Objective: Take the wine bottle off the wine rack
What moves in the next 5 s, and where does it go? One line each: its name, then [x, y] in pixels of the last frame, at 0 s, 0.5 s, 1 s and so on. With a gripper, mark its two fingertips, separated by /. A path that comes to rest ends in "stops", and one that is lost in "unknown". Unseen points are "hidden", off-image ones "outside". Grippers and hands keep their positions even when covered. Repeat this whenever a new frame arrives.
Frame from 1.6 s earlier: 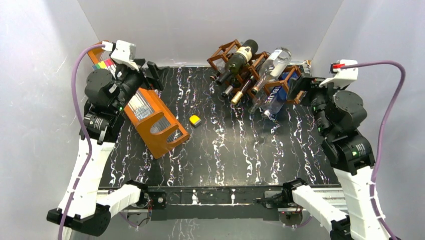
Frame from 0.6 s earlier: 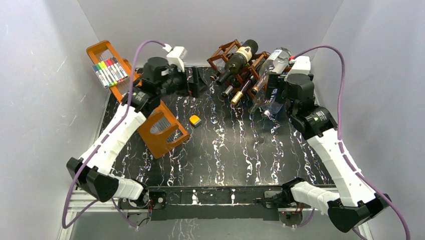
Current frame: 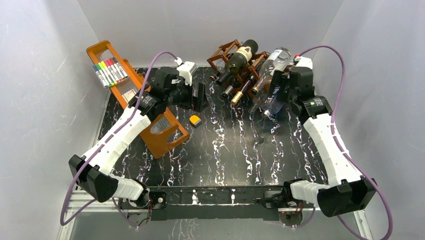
blue square glass bottle: [281, 92] [281, 92] [281, 92] [281, 92] [281, 92] [281, 91] [281, 91] [279, 95] [276, 99] [274, 103] [272, 108]
robot's right gripper: [270, 89]/[290, 93] [280, 88]/[298, 96] [277, 93]/[291, 104] [273, 96]/[284, 107] [270, 95]/[279, 106] [270, 95]/[277, 104] [268, 97]/[276, 106] [266, 101]/[274, 111] [263, 105]/[270, 114] [262, 108]/[268, 118] [261, 115]/[267, 125]

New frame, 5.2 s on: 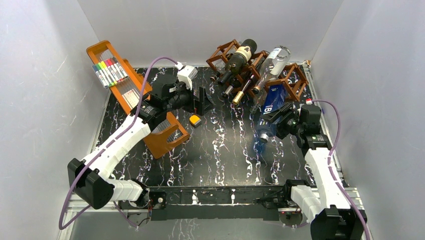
blue square glass bottle: [271, 109] [265, 119] [260, 129] [255, 133] [252, 133] [247, 138] [242, 146] [238, 148] [233, 148] [229, 148] [228, 144]
robot's left gripper: [199, 100]/[215, 106] [200, 100]/[216, 106] [204, 103]/[218, 111] [213, 119]/[222, 135] [232, 126]/[236, 148] [244, 127]/[243, 150] [246, 135]/[243, 157] [247, 143]/[243, 157] [242, 143]/[241, 158] [236, 142]/[237, 155] [233, 140]/[236, 153]
robot's right gripper: [261, 116]/[267, 126] [257, 128]/[263, 138] [254, 135]/[260, 145] [252, 140]/[259, 150] [248, 137]/[256, 147] [244, 146]/[254, 152] [241, 152]/[253, 155] [242, 156]/[254, 159] [240, 151]/[253, 154] [242, 132]/[260, 134] [263, 106]/[284, 109]

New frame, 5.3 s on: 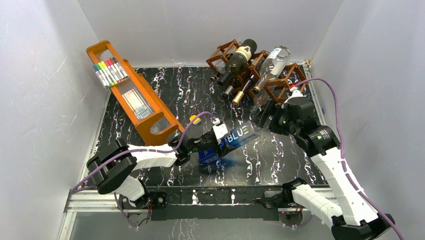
blue square glass bottle: [229, 142] [231, 138] [232, 137] [232, 137] [233, 137] [240, 136] [259, 128] [286, 132] [301, 134] [311, 129] [314, 127]
robot's left gripper: [232, 135]/[237, 146] [234, 130]/[239, 142] [234, 130]/[240, 141] [234, 130]/[240, 141] [234, 131]/[240, 141] [235, 123]/[246, 140] [231, 122]/[242, 138] [226, 122]/[238, 139] [221, 121]/[232, 139] [215, 122]/[226, 142] [212, 123]/[223, 143]
robot's right gripper: [253, 119]/[270, 124] [251, 111]/[265, 117] [250, 109]/[260, 114] [250, 109]/[259, 113] [251, 110]/[258, 113] [257, 111]/[264, 113] [280, 104]/[289, 107] [303, 108]/[313, 111] [313, 104]/[324, 108] [332, 100]/[341, 105] [336, 98]/[345, 103]

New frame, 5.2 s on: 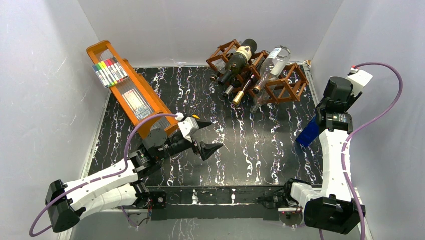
robot's left gripper: [212, 123]/[223, 143] [212, 123]/[223, 144] [212, 124]/[223, 144] [215, 122]/[226, 142] [213, 121]/[227, 136] [213, 120]/[229, 132] [209, 118]/[226, 130] [207, 116]/[224, 129] stops
robot's right gripper: [336, 98]/[345, 103] [332, 99]/[341, 105] [328, 98]/[342, 106] [331, 88]/[353, 102] [288, 81]/[313, 84] [237, 97]/[256, 95] [255, 93]/[272, 99] [255, 89]/[271, 97] [258, 81]/[270, 91] [255, 77]/[264, 86] [256, 78]/[260, 84]

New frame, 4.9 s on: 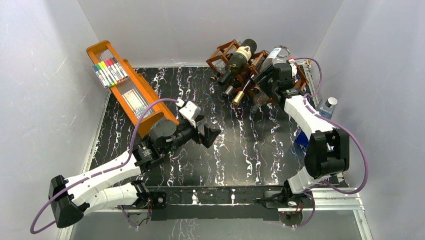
clear bottle with white label: [274, 66] [274, 64] [272, 66] [269, 67] [265, 66] [261, 67] [259, 74] [260, 93] [255, 115] [248, 132] [244, 137]
robot's left gripper: [204, 116]/[221, 129] [204, 116]/[221, 129] [205, 118]/[222, 131] [205, 118]/[221, 130] [205, 118]/[221, 130] [205, 118]/[221, 130] [205, 118]/[222, 130] [212, 121]/[227, 134] [219, 122]/[231, 141] [227, 133]/[229, 156] [235, 134]/[235, 158]
robot's right gripper: [254, 78]/[262, 86] [255, 78]/[260, 83] [255, 80]/[260, 85] [253, 82]/[258, 87] [251, 83]/[256, 87] [250, 84]/[254, 89] [253, 91]/[257, 96] [255, 112]/[260, 117] [254, 135]/[260, 139] [251, 144]/[258, 148] [248, 146]/[254, 149]

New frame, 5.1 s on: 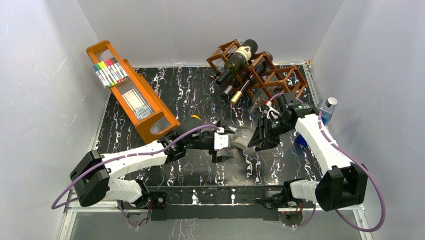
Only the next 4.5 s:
clear bottle with white label: [244, 138] [239, 142] [236, 144] [233, 145] [226, 146] [223, 147] [220, 148] [222, 148] [230, 147] [230, 147]
robot's left gripper: [234, 134]/[234, 157] [244, 135]/[242, 157] [253, 137]/[251, 158] [255, 140]/[255, 156] [254, 140]/[254, 154] [251, 139]/[253, 148] [244, 139]/[246, 148] [236, 136]/[239, 144] [241, 130]/[245, 137] [241, 128]/[245, 135]
robot's right gripper: [248, 146]/[255, 149] [246, 148]/[252, 152] [244, 150]/[250, 153] [243, 151]/[249, 154] [241, 150]/[248, 152] [236, 143]/[245, 146] [232, 135]/[244, 139] [239, 113]/[256, 114] [254, 102]/[274, 102] [255, 104]/[274, 105]

